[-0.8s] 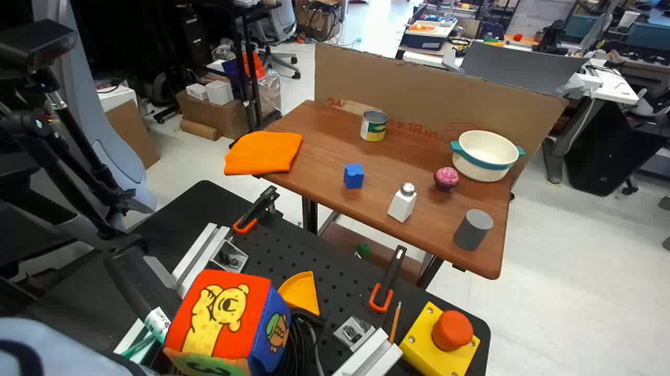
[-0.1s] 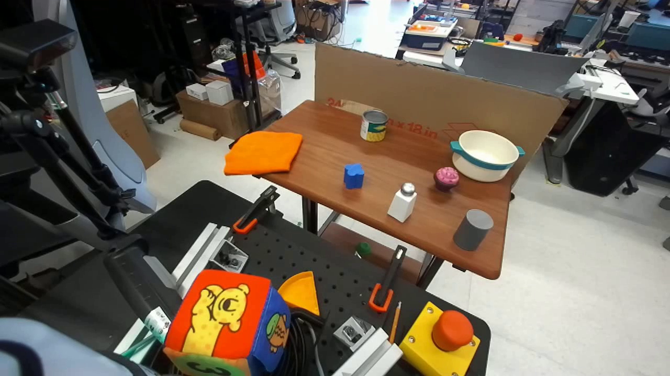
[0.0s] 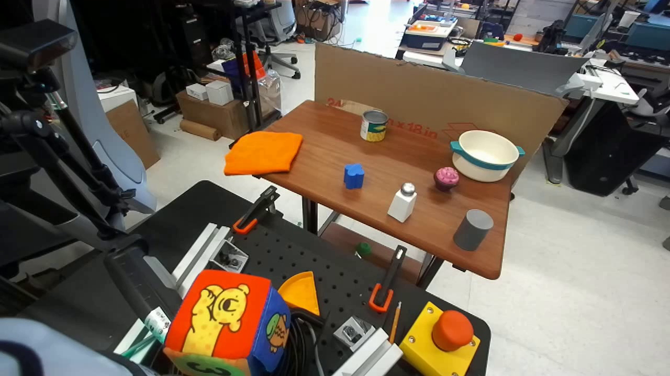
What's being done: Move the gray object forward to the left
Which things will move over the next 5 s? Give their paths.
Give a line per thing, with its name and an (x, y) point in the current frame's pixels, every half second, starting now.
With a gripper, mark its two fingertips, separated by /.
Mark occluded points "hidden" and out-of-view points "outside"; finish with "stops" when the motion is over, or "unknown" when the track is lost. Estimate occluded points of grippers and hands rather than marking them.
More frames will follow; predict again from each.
gray cylinder: (472, 230) (472, 230) (472, 230) (475, 231) (477, 233) (480, 232) (471, 202) (436, 131) (417, 108) (411, 119) (414, 138)
gripper: (652, 12)/outside (612, 90)/(525, 78) (559, 167)/(494, 155) (516, 208)/(460, 194) (515, 236)/(459, 223) (501, 246)/(470, 239) (489, 223)/(468, 219) (440, 130)/(421, 128) (416, 97)/(400, 94) (415, 129)/(400, 125) (417, 151)/(404, 147)

